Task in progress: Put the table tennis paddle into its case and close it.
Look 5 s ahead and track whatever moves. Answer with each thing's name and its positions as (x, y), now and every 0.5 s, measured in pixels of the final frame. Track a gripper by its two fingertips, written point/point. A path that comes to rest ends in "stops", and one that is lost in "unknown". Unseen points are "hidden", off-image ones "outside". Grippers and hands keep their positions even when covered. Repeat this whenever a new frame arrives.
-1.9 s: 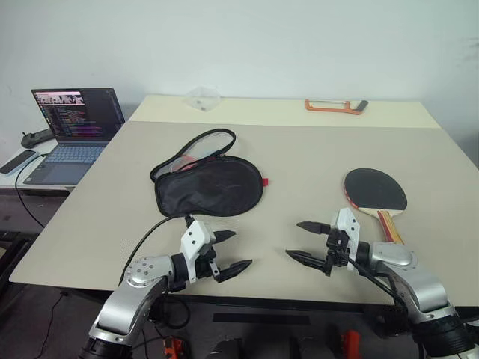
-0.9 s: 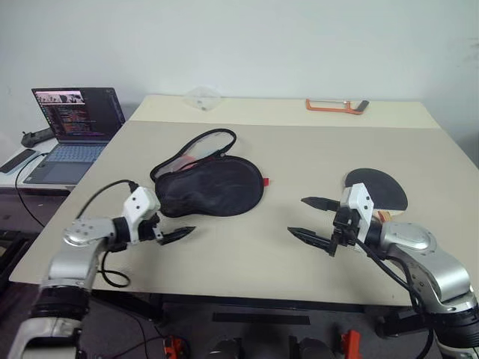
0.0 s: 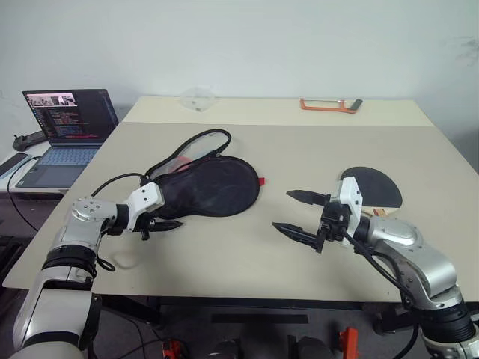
black and red paddle case: (203, 179) (202, 179) (212, 179) (212, 181) (213, 182) (213, 182) (213, 182) (213, 182) (241, 174) (257, 172) (256, 171)
blue plush zipper charm: (201, 159) (201, 162) (202, 162) (204, 162) (205, 162) (205, 162) (205, 162) (206, 162) (215, 159) stops
left gripper: (174, 200)/(183, 224) (184, 218)/(186, 224) (235, 221)/(238, 225) (231, 215)/(235, 219) (196, 210)/(207, 235) (204, 214)/(215, 239) (205, 221)/(211, 236) (206, 228)/(208, 234) (258, 214)/(261, 219) (284, 206)/(286, 210) (255, 200)/(266, 214)
right gripper: (286, 193)/(272, 224) (285, 193)/(275, 230) (296, 197)/(287, 232) (301, 200)/(290, 235) (298, 200)/(287, 236) (296, 199)/(285, 233) (297, 199)/(286, 233) (297, 199)/(286, 233) (303, 201)/(292, 236) (307, 203)/(296, 237) (310, 190)/(295, 220)

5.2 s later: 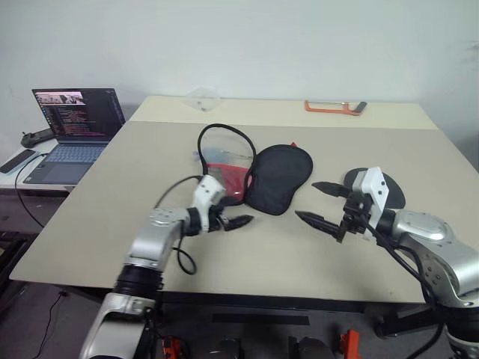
black and red paddle case: (254, 171) (253, 171) (246, 171) (249, 174) (254, 177) (264, 179) stops
table tennis paddle: (376, 197) (376, 197) (367, 194) (367, 194) (367, 194) (365, 193) (365, 193) (365, 193) (365, 193) (361, 191) (354, 179)
blue plush zipper charm: (213, 159) (210, 159) (203, 159) (204, 159) (206, 160) (212, 164) stops
left gripper: (239, 198)/(254, 217) (205, 185)/(217, 208) (203, 197)/(213, 218) (203, 202)/(212, 225) (207, 206)/(214, 230) (220, 200)/(228, 225) (221, 202)/(229, 227) (227, 199)/(233, 226) (241, 180)/(248, 210) (243, 177)/(250, 207) (238, 179)/(245, 209)
right gripper: (311, 184)/(295, 212) (288, 186)/(272, 204) (278, 187)/(269, 200) (289, 184)/(282, 199) (303, 179)/(297, 199) (315, 182)/(307, 203) (332, 181)/(322, 201) (373, 176)/(355, 196) (381, 196)/(363, 216) (375, 193)/(359, 211) (365, 184)/(356, 201)

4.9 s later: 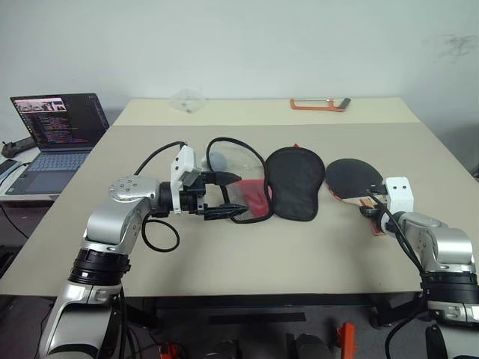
black and red paddle case: (265, 181) (265, 181) (264, 180) (260, 180) (260, 180) (261, 180) (264, 180) (274, 178) (296, 175) (293, 179) (296, 180)
table tennis paddle: (358, 188) (341, 142) (302, 162) (294, 168) (292, 172) (292, 174) (294, 175) stops
left gripper: (242, 178)/(249, 208) (222, 184)/(229, 213) (212, 186)/(220, 214) (212, 186)/(219, 214) (213, 186)/(221, 213) (206, 188)/(214, 208) (193, 195)/(196, 200) (235, 173)/(238, 177) (280, 147)/(283, 150) (242, 162)/(244, 165) (218, 164)/(219, 167)
right gripper: (367, 192)/(359, 209) (355, 152)/(343, 168) (305, 169)/(300, 186) (294, 173)/(290, 191) (289, 172)/(281, 190) (293, 169)/(277, 189) (314, 169)/(296, 197) (331, 179)/(315, 210) (362, 177)/(344, 203) (333, 172)/(310, 185) (325, 172)/(308, 190)

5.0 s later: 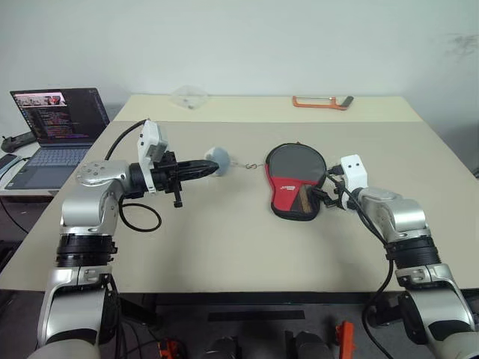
black and red paddle case: (296, 180) (289, 179) (286, 181) (263, 187) (248, 208) (258, 224) (265, 233) stops
table tennis paddle: (296, 176) (290, 175) (287, 177) (264, 183) (249, 203) (259, 217) (265, 226) stops
blue plush zipper charm: (217, 162) (210, 162) (207, 165) (198, 167) (193, 169) (198, 169) (201, 171) stops
left gripper: (218, 164)/(219, 167) (217, 173)/(219, 176) (215, 188)/(216, 191) (224, 205)/(226, 208) (220, 224)/(222, 227) (192, 251)/(194, 255) (190, 260)/(192, 264) (192, 265)/(193, 268) (197, 240)/(200, 249) (202, 209)/(209, 225) (173, 170)/(192, 184)
right gripper: (325, 172)/(308, 190) (312, 171)/(299, 188) (305, 177)/(297, 193) (276, 194)/(270, 203) (259, 217)/(253, 224) (271, 233)/(267, 240) (283, 242)/(281, 248) (280, 241)/(278, 247) (273, 232)/(266, 246) (254, 219)/(242, 242) (246, 216)/(231, 240)

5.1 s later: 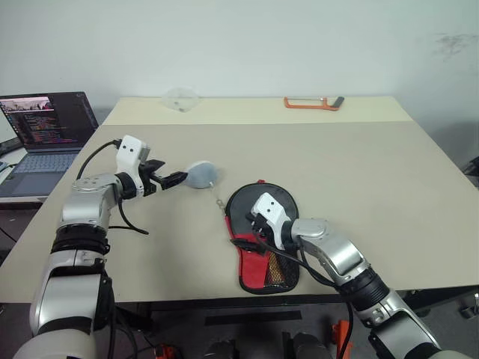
blue plush zipper charm: (201, 174) (201, 175) (201, 174) (211, 172) (241, 163) (269, 159) (247, 157) (233, 154) (245, 152) (249, 150) (256, 148)
left gripper: (165, 162)/(188, 174) (191, 174)/(210, 187) (196, 182)/(204, 187) (205, 180)/(209, 183) (238, 162)/(241, 165) (267, 156)/(269, 160) (246, 154)/(248, 158) (232, 151)/(234, 155) (244, 148)/(245, 152) (248, 146)/(250, 150) (257, 145)/(257, 149)
right gripper: (245, 215)/(230, 240) (249, 215)/(234, 239) (253, 211)/(237, 232) (253, 211)/(238, 229) (253, 215)/(240, 233) (256, 224)/(244, 242) (254, 225)/(242, 243) (253, 227)/(241, 244) (253, 230)/(241, 248) stops

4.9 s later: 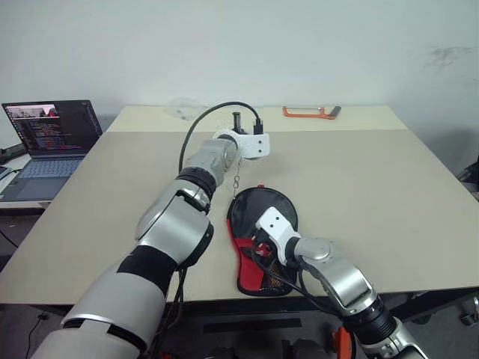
blue plush zipper charm: (253, 148) (268, 146) (284, 149) (304, 158) (306, 180) (304, 191) (302, 194) (299, 185) (294, 185) (305, 181) (305, 181)
left gripper: (254, 145)/(254, 149) (269, 145)/(269, 149) (285, 148)/(284, 152) (307, 157)/(305, 161) (320, 175)/(317, 179) (323, 186)/(320, 190) (348, 167)/(328, 200) (329, 138)/(326, 169) (260, 114)/(279, 133) (241, 147)/(255, 170) (258, 197)/(268, 217)
right gripper: (253, 232)/(241, 250) (253, 233)/(240, 251) (253, 233)/(240, 251) (253, 233)/(240, 251) (253, 233)/(240, 251) (253, 233)/(240, 251) (253, 233)/(240, 251) (249, 233)/(237, 252) (246, 231)/(233, 250) (271, 207)/(253, 230) (321, 177)/(300, 197)

